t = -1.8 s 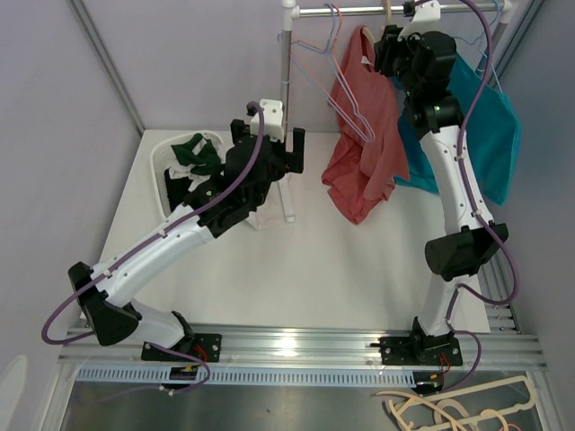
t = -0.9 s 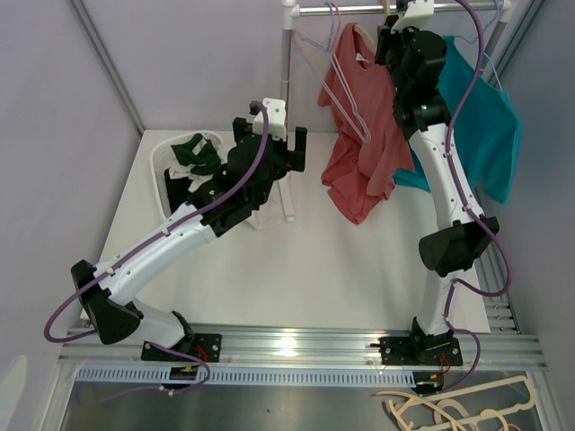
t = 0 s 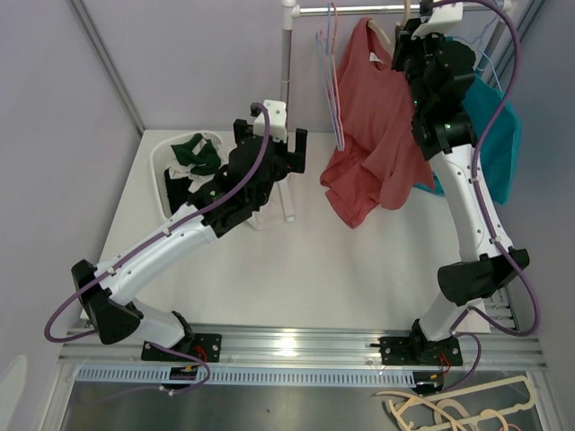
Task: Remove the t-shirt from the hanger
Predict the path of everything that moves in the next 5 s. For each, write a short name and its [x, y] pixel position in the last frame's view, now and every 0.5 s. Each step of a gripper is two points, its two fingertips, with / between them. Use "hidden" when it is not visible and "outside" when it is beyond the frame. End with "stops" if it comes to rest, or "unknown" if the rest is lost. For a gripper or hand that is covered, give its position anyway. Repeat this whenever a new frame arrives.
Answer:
red t-shirt: [377, 127] [377, 139] [355, 161] [346, 166] [344, 163] [344, 163] [343, 182] [340, 202] [335, 207] [329, 208] [323, 233]
beige plastic hanger: [401, 59] [399, 70] [390, 85] [373, 95] [368, 97] [372, 95] [370, 98] [374, 91] [374, 88] [374, 108] [384, 142]
robot's left gripper: [261, 137]/[300, 142] [268, 143]/[305, 153] [307, 197]/[338, 228] [340, 217]/[371, 250] [357, 199]/[368, 208] [369, 209]/[369, 209] [355, 206]/[355, 206] [351, 232]/[351, 232] [348, 266]/[348, 266] [328, 212]/[328, 212] [343, 183]/[343, 183]
robot's right gripper: [399, 27]/[400, 27] [397, 43]/[398, 43] [388, 61]/[388, 61] [373, 68]/[374, 69] [367, 70]/[368, 71] [374, 65]/[374, 65] [370, 71]/[371, 71] [384, 52]/[385, 52] [390, 41]/[390, 41] [378, 53]/[378, 54] [402, 81]/[403, 81]

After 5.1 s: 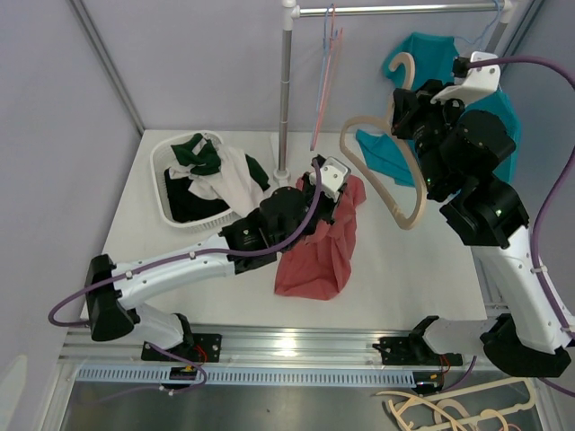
red t-shirt: [322, 242] [295, 194] [212, 172] [203, 154] [209, 185] [212, 193] [210, 194] [209, 192] stops
beige plastic hanger: [388, 153] [376, 119] [371, 82] [362, 72] [361, 73] [362, 80] [364, 86] [365, 82] [366, 74] stops
robot's left gripper: [345, 183]/[345, 183] [253, 111]/[253, 111] [180, 25]/[180, 25] outside [192, 95]/[192, 95] [203, 164]/[203, 164] [204, 168]/[204, 168] [177, 147]/[195, 136] [141, 96]/[173, 78] [217, 85]/[257, 83] [270, 90]/[308, 101]
robot's right gripper: [399, 89]/[400, 89] [382, 63]/[382, 63] [377, 23]/[378, 23] [363, 22]/[364, 22] [362, 29]/[362, 29] [366, 35]/[366, 35] [371, 40]/[372, 40] [372, 39]/[375, 39] [385, 14]/[392, 14] [452, 16]/[474, 19] [476, 48]/[499, 51]

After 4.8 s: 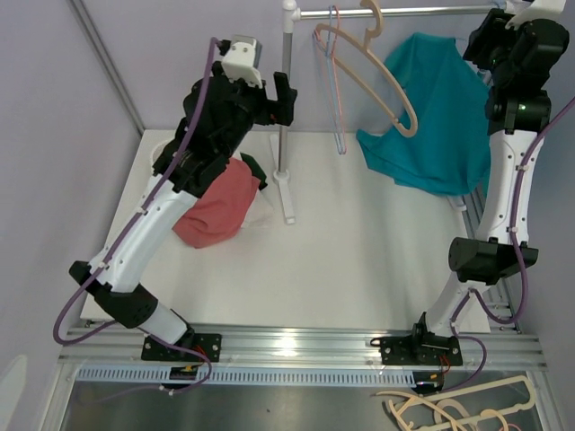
teal t-shirt: [444, 126] [443, 125] [443, 125] [442, 124] [435, 124] [424, 116] [421, 122] [419, 130] [410, 153] [399, 172] [396, 173]
light blue wire hanger: [474, 60] [474, 60] [474, 60] [472, 60] [469, 59] [453, 53] [450, 60] [449, 69] [441, 93] [436, 110] [430, 108]
robot's left gripper: [256, 84]/[295, 91] [274, 87]/[311, 99] [291, 88]/[326, 102] [293, 90]/[328, 104] [293, 90]/[328, 104] [291, 91]/[326, 104] [292, 100]/[327, 116] [297, 106]/[333, 128] [337, 197]/[360, 235] [366, 229]/[386, 271] [387, 206]/[412, 244]
robot's right gripper: [472, 34]/[496, 38] [475, 51]/[502, 53] [479, 69]/[496, 72] [478, 62]/[491, 64] [477, 60]/[477, 60] [458, 44]/[458, 44] [454, 52]/[454, 52] [465, 55]/[465, 55] [455, 99]/[455, 99] [439, 112]/[439, 112] [429, 112]/[429, 112]

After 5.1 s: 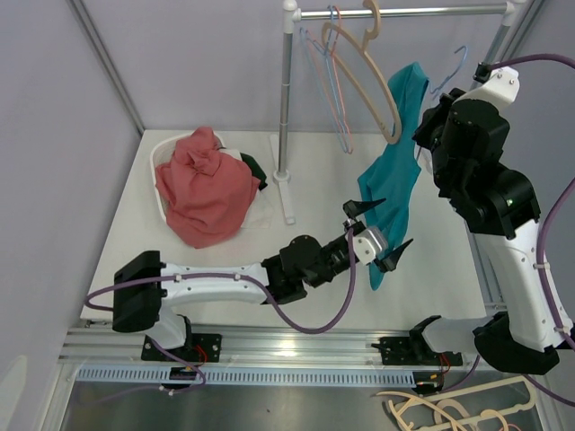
teal t-shirt: [395, 172] [395, 164] [388, 204] [395, 198] [385, 222] [376, 240] [314, 213] [241, 148] [204, 127] [202, 141] [209, 155]
light blue wire hanger: [429, 108] [432, 104] [422, 117] [433, 108] [433, 136] [431, 108] [418, 84] [409, 66] [401, 65] [396, 72] [396, 74]
robot's left gripper: [387, 202]/[412, 239] [400, 224]/[400, 224] [401, 268]/[401, 268] [409, 267]/[409, 267] [407, 164]/[407, 164] [388, 230]/[388, 230] [298, 124]/[298, 124] [216, 20]/[216, 20] [143, 18]/[143, 18] [146, 77]/[146, 77] [168, 124]/[168, 124]
robot's right gripper: [429, 111]/[429, 111] [433, 109]/[433, 109] [432, 97]/[432, 97] [439, 89]/[439, 89] [448, 113]/[448, 113] [442, 88]/[442, 88] [422, 63]/[422, 63] [415, 36]/[415, 36] [404, 47]/[404, 47] [397, 66]/[400, 65] [405, 31]/[437, 29]

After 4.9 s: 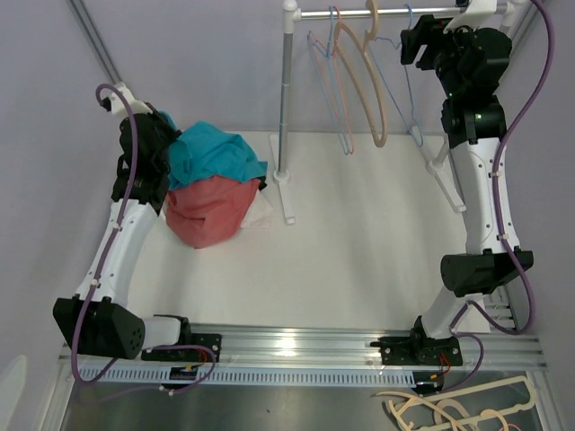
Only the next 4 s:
robot's left gripper: [164, 116]/[164, 116] [206, 155]/[206, 155] [207, 170]/[207, 170] [180, 164]/[196, 158] [177, 139]/[197, 130] [195, 179]/[212, 172] [185, 134]/[212, 124] [162, 141]/[199, 132] [178, 221]/[210, 219]
robot's right gripper: [404, 32]/[434, 30] [413, 45]/[448, 43] [421, 53]/[458, 50] [413, 57]/[450, 54] [404, 61]/[441, 56] [398, 67]/[434, 61] [394, 69]/[432, 62] [389, 102]/[426, 99] [385, 198]/[417, 197]

